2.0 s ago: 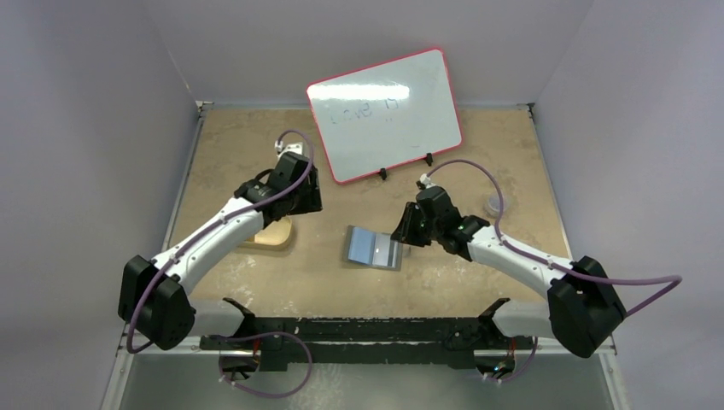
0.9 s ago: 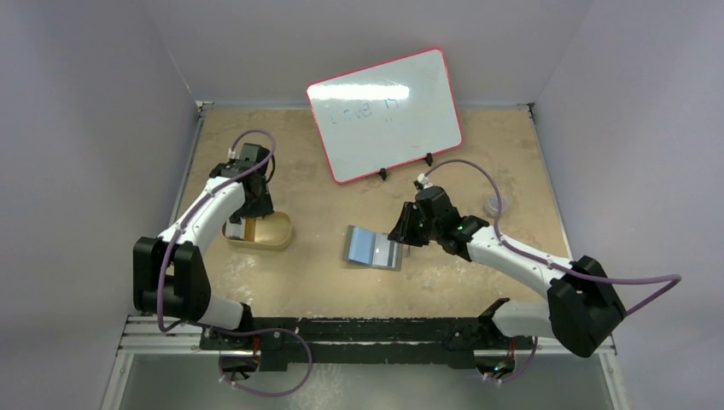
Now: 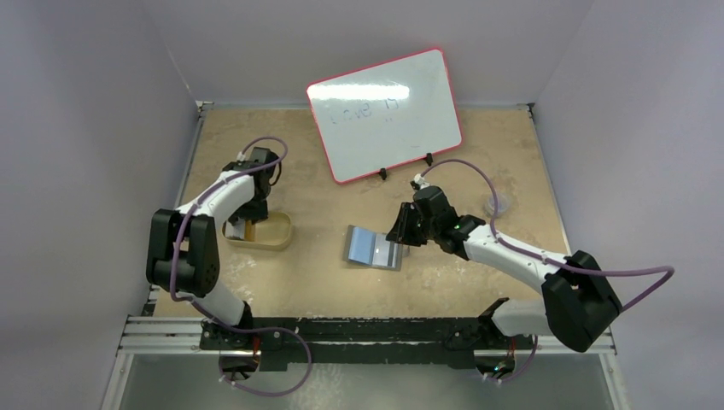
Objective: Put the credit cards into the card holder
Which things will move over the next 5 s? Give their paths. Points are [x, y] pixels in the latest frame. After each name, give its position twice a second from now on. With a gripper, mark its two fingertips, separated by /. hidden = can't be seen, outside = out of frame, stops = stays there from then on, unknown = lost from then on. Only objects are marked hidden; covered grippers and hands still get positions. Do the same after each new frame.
gold credit card: [249, 231] [248, 231] [246, 231] [247, 230] [248, 229] [254, 229] [267, 230] [267, 230] [265, 230] stops

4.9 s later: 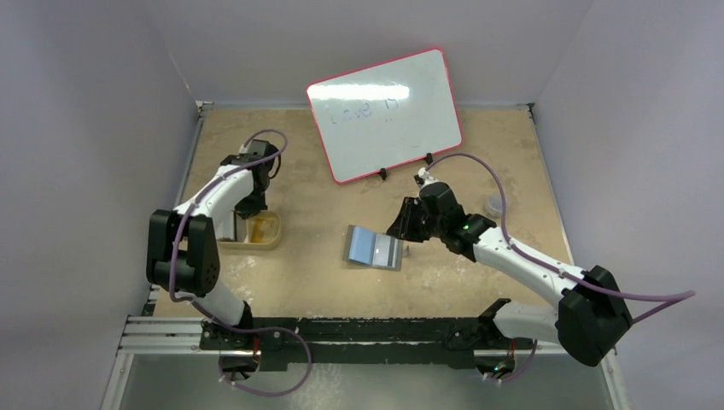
orange card with black stripe: [248, 229] [271, 221] [312, 213] [340, 211] [349, 213] [350, 214] [352, 212] [356, 215] [365, 226] [380, 238] [381, 240]
robot's left gripper: [244, 217]/[245, 217] [269, 208]/[271, 208] [317, 206]/[318, 205] [334, 201]/[334, 201] [345, 206]/[346, 206] [347, 208]/[347, 208] [348, 205]/[348, 205] [348, 208]/[349, 207] [336, 228]/[343, 223] [345, 249]/[353, 246] [343, 251]/[349, 249]
robot's right gripper: [388, 231]/[393, 232] [383, 223]/[388, 223] [370, 212]/[374, 212] [356, 207]/[359, 207] [357, 205]/[361, 205] [360, 205]/[363, 205] [359, 203]/[363, 203] [360, 205]/[360, 205] [372, 220]/[372, 220] [386, 232]/[386, 232] [387, 234]/[387, 234]

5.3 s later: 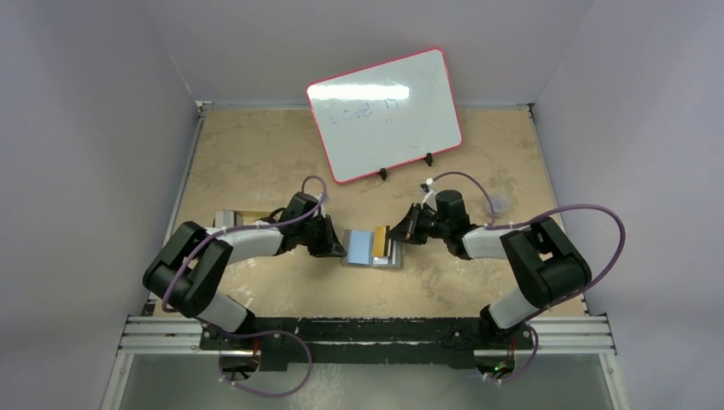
robot's left gripper: [344, 253]/[345, 253] [346, 255]/[347, 254] [348, 255]/[348, 255] [348, 255]/[349, 255] [348, 255]/[349, 255] [348, 255]/[349, 255] [350, 256]/[351, 255] [353, 256]/[354, 256] [356, 257]/[357, 256] stops

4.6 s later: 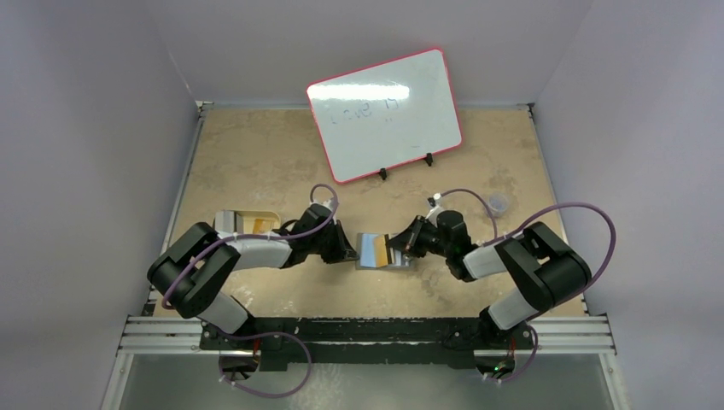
robot's left gripper: [357, 257]/[357, 257] [360, 259]/[360, 258] [360, 259]/[361, 259] [361, 259]/[362, 259] [356, 255]/[357, 255] [352, 253]/[355, 252] [358, 237]/[365, 235] [363, 238]/[370, 235] [363, 239]/[370, 237] [369, 235]/[376, 233] [373, 235]/[379, 232]

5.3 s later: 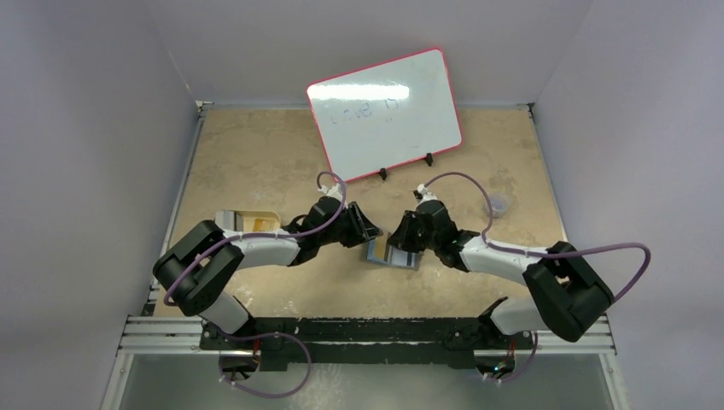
orange card with black stripe: [382, 247] [389, 247] [396, 248] [394, 252] [394, 251] [395, 250] [397, 250] [395, 248] [380, 242] hidden hidden
grey card holder with blue sleeves: [394, 250] [399, 251] [405, 253] [404, 253] [404, 253] [405, 253] [407, 253] [403, 250] [381, 245] [372, 251] [372, 251]
robot's left gripper: [375, 235]/[381, 232] [381, 238]/[387, 235] [392, 234]/[398, 231] [407, 235]/[413, 233] [391, 236]/[401, 233] [386, 237]/[396, 234] [387, 239]/[396, 237] [398, 238]/[399, 237] [375, 226]/[376, 226] [376, 237]/[378, 237] [376, 238]/[379, 237]
robot's right gripper: [388, 241]/[389, 241] [396, 240]/[397, 240] [404, 245]/[406, 245] [417, 244]/[418, 245] [414, 238]/[416, 238] [407, 249]/[408, 249] [406, 248]/[407, 248] [406, 248]/[407, 248] [397, 247]/[398, 248] stops

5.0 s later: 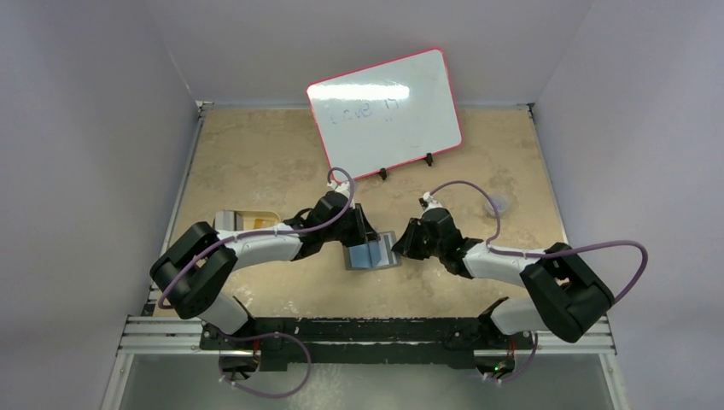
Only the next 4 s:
robot's left gripper: [376, 238]/[379, 237] [373, 239]/[377, 238] [372, 240]/[379, 239] [317, 216]/[331, 212] [241, 208]/[259, 204] [220, 221]/[240, 219] [220, 226]/[235, 225] [220, 221]/[231, 221] [225, 219]/[229, 219]

